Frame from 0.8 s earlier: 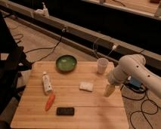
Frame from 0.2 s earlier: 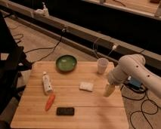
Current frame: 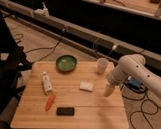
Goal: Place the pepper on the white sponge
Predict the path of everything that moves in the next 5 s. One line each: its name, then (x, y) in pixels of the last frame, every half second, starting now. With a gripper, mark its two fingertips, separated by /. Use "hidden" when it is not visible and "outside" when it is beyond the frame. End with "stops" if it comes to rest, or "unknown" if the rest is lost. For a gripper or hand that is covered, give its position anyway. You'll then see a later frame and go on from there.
robot's right gripper: (105, 96)/(105, 79) (105, 96)/(105, 79) (105, 96)/(105, 79) (105, 96)/(105, 79) (99, 92)/(100, 76) (82, 94)/(80, 78) (70, 97)/(66, 80) (71, 98)/(65, 81) (66, 98)/(58, 83) (59, 101)/(50, 89) (58, 101)/(49, 89)

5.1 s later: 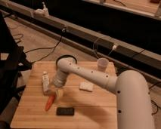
red-orange pepper: (50, 102) (50, 102) (50, 102) (50, 102) (50, 102) (48, 101) (50, 95) (60, 88) (70, 81) (74, 79) (80, 79)
robot's right gripper: (58, 101)/(48, 88) (51, 101)/(40, 87) (52, 105)/(39, 93) (56, 105)/(43, 95) (57, 105)/(47, 97) (53, 102)/(50, 99) (51, 90)/(51, 89) (66, 81)/(66, 80) (77, 78)/(77, 78) (77, 78)/(77, 78) (85, 79)/(85, 77)

